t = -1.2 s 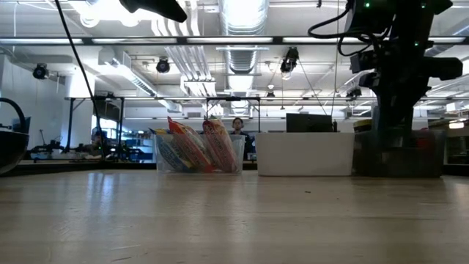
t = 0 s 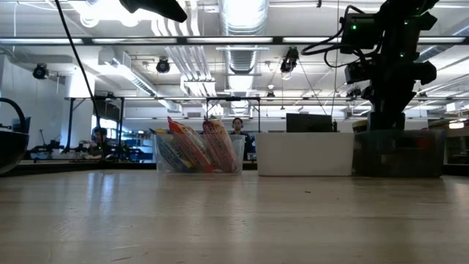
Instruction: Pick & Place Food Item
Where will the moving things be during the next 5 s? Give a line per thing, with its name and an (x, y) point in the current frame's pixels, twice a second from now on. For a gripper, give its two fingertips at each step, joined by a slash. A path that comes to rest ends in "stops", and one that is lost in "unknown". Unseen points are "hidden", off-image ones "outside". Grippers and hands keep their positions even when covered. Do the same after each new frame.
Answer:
robot's left gripper: (185, 18)/outside (185, 18)/outside (185, 18)/outside (184, 24)/outside (184, 16)/outside (162, 4)/outside (134, 5)/outside (118, 36)/outside (116, 62)/(82, 33) (116, 66)/(84, 38) (120, 72)/(98, 49)
robot's right gripper: (384, 130)/(380, 131) (385, 134)/(381, 135) (385, 148)/(381, 148) (384, 145)/(380, 147) (381, 112)/(378, 122) (357, 22)/(356, 51) outside/(359, 11) outside/(361, 17) outside/(367, 39) outside/(374, 33) (417, 19)/(373, 47)

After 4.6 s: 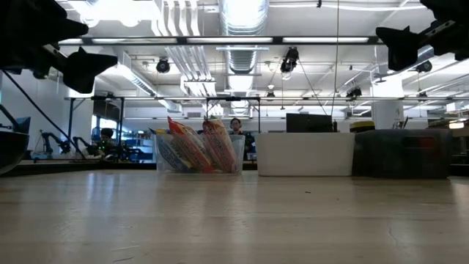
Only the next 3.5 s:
robot's left gripper: (116, 61)/(85, 32) (122, 75)/(105, 54) (115, 113)/(101, 108) stops
robot's right gripper: outside/(376, 32) (416, 22)/(372, 48) (414, 40)/(371, 62) stops

